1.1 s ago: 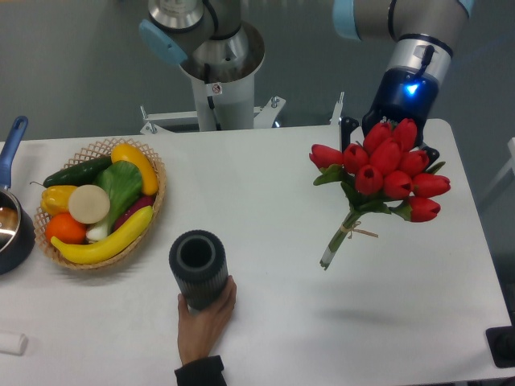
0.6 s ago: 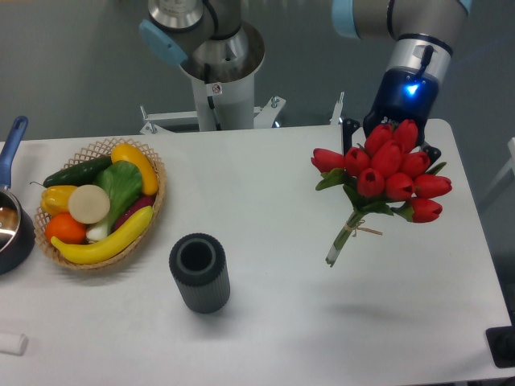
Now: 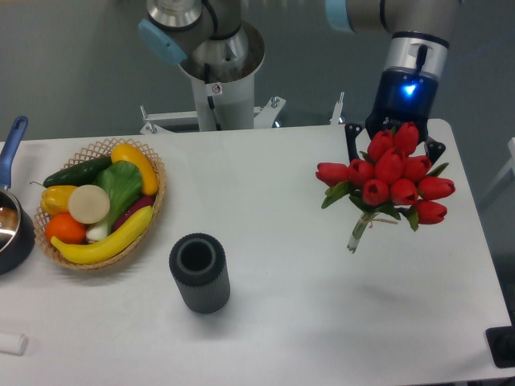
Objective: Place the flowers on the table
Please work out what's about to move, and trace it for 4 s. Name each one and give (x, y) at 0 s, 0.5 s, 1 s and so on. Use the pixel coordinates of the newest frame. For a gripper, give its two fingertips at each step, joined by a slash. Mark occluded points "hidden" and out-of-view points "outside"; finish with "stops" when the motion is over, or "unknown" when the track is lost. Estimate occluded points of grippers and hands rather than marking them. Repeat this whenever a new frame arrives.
bouquet of red tulips: (386, 182) (378, 201) (362, 232) (347, 250) (335, 264) (328, 277) (327, 288) stops
gripper: (389, 205)/(361, 198) (392, 209)/(364, 206) (381, 223)/(356, 220) (370, 241)/(348, 235) (359, 249)/(338, 243) (347, 267)/(328, 259) (353, 269)/(324, 257) (369, 266)/(325, 251) (415, 233)/(365, 220)

